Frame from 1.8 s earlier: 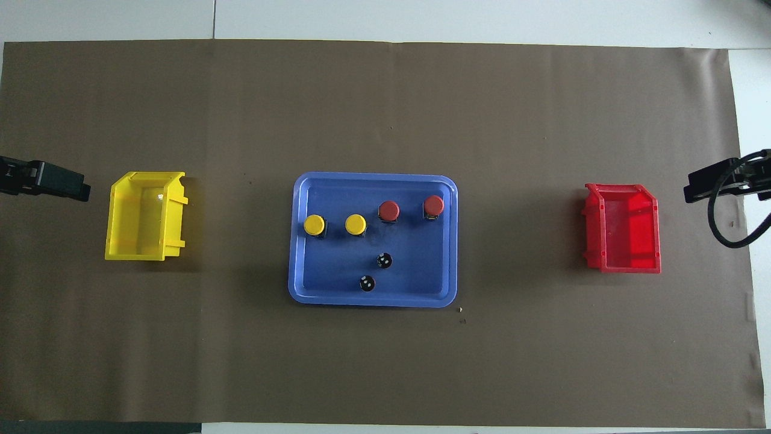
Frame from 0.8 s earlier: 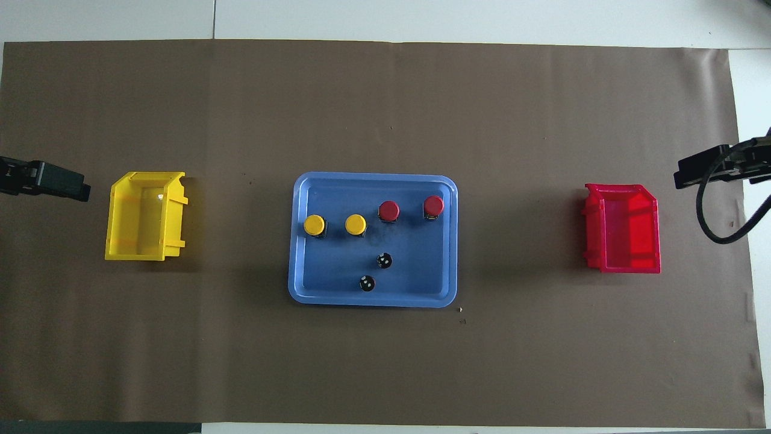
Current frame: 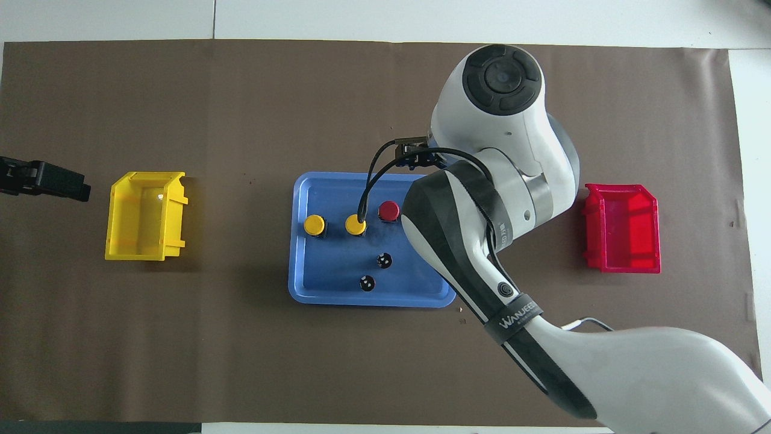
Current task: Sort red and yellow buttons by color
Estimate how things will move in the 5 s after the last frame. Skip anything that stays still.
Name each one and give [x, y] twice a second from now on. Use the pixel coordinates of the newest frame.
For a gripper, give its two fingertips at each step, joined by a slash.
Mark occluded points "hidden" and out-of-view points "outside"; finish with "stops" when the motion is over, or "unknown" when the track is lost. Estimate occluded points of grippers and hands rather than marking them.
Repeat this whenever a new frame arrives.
red button: hidden [432, 207] [432, 207] hidden [640, 223] [633, 234] [625, 243] stops
yellow button: [314, 225] [314, 225] [314, 225] [314, 225] [314, 225] hidden hidden hidden [234, 217] [149, 219] [139, 229]
robot's left gripper: [81, 192]/[14, 187] [81, 192]/[14, 187] [81, 192]/[14, 187] [81, 192]/[14, 187] [135, 191]/[71, 186] [310, 222]/[261, 227] [332, 225]/[298, 230] [322, 221]/[303, 224] [246, 208]/[223, 210] [119, 209]/[96, 209] [140, 225]/[120, 225]
robot's right gripper: [466, 162]/[416, 163] [455, 194]/[411, 194] [451, 202]/[417, 202] [484, 191]/[463, 193] [666, 207]/[645, 213] [654, 232]/[635, 238] [642, 241]/[624, 247] [636, 240]/[617, 246] [663, 225]/[619, 240] [513, 185]/[459, 189] [410, 185]/[365, 185]

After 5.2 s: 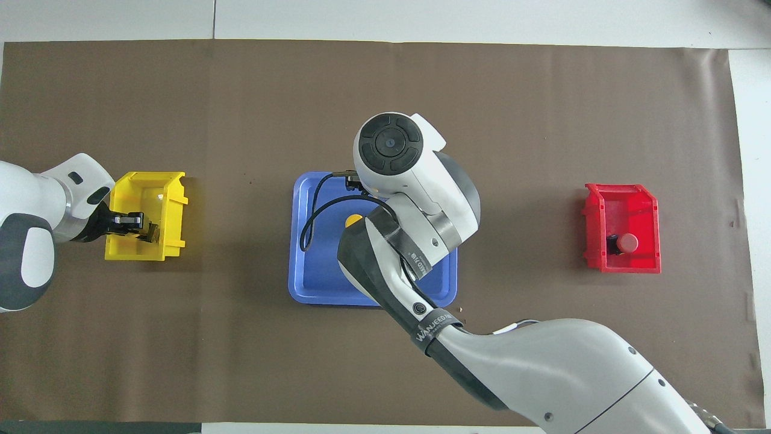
yellow button: [355, 225] [355, 225] [355, 225] [355, 225] [355, 225] hidden hidden [190, 187] [120, 185] [142, 195] [146, 198]
robot's left gripper: [142, 228]/[122, 229] [151, 228]/[117, 229] [84, 199]/[19, 197] [182, 186]/[123, 188] [354, 213]/[308, 221] [377, 219]/[337, 228] [347, 205]/[327, 211] [192, 174]/[167, 177] [123, 174]/[101, 175] [146, 187]/[125, 187] [155, 190]/[129, 191]
robot's right gripper: [411, 187]/[369, 187] [413, 205]/[378, 205] [406, 205]/[386, 205] [565, 178]/[541, 183] [656, 193]/[636, 201] [646, 200]/[627, 208] [638, 205]/[619, 212] [641, 209]/[622, 216] [660, 203]/[623, 218] [714, 171]/[654, 185] outside/[713, 194]

